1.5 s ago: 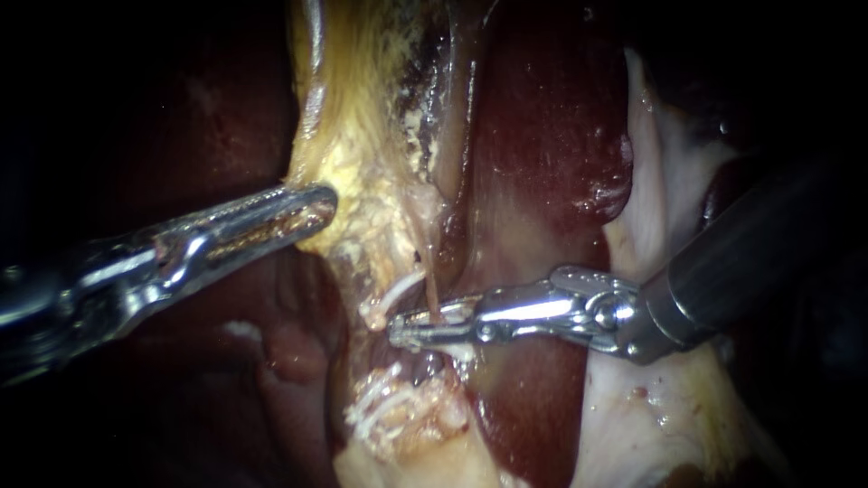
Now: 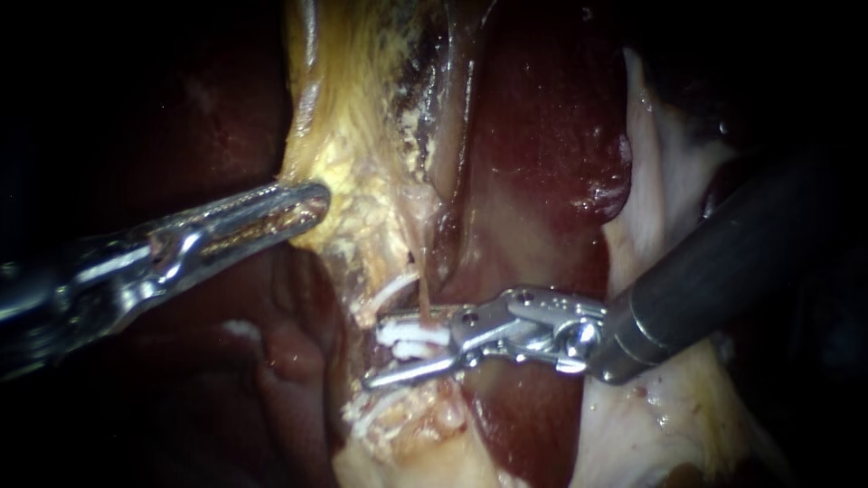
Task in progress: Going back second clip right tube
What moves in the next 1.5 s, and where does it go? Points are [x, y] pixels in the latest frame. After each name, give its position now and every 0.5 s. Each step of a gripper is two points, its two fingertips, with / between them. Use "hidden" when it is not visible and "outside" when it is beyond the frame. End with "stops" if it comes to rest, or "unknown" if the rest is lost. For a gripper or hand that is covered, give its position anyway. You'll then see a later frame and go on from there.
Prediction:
white surgical clip: [412, 333] [432, 329] stops
right gripper: [380, 319]/[365, 384] [443, 280]/[449, 354] [500, 241]/[511, 327] [521, 217]/[533, 309]

